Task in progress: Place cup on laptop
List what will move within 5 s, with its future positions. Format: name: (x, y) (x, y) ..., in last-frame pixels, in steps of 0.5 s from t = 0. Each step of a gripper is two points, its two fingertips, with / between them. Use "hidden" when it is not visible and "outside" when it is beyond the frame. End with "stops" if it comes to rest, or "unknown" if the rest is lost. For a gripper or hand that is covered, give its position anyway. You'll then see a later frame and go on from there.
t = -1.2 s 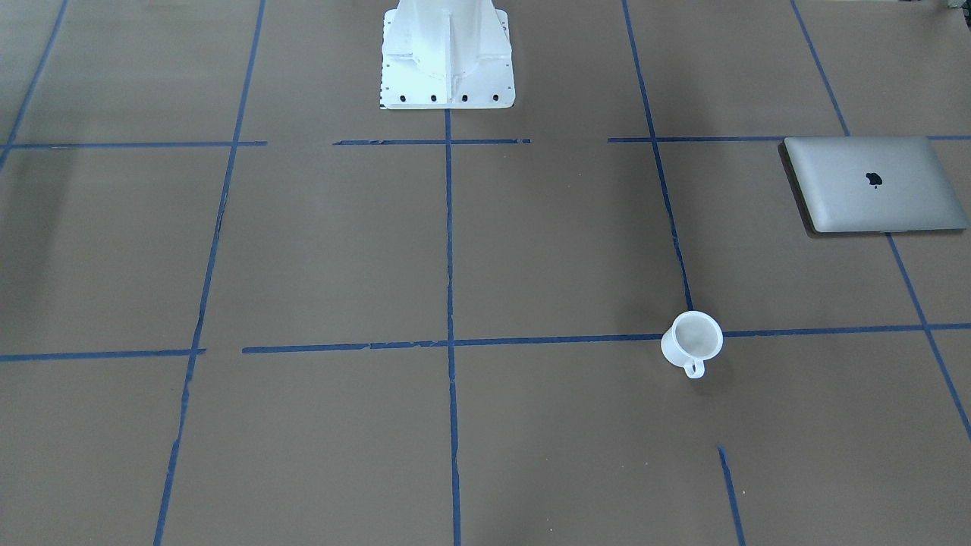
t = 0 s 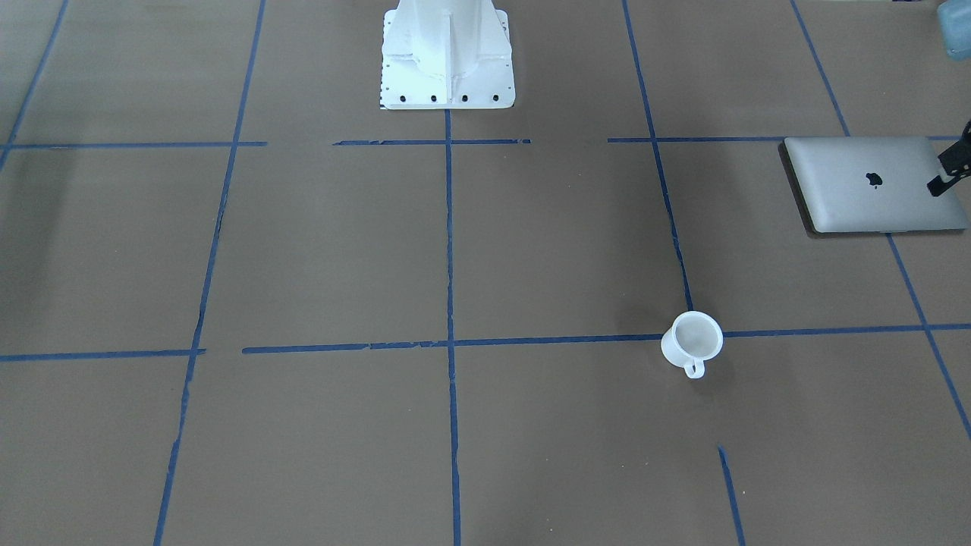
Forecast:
white cup: (692, 343) (692, 343) (692, 343) (692, 343) (692, 343) (697, 340) (749, 286) (815, 216) (864, 166) (872, 163) (880, 161)
black robot gripper: outside (844, 271)/(854, 273) (798, 300)/(809, 301) (746, 332)/(759, 332) (695, 363)/(709, 363) (695, 368)/(705, 368) (750, 315)/(760, 315) (818, 246)/(830, 246) (869, 196)/(881, 196) (879, 192)/(890, 192) (888, 188)/(898, 188)

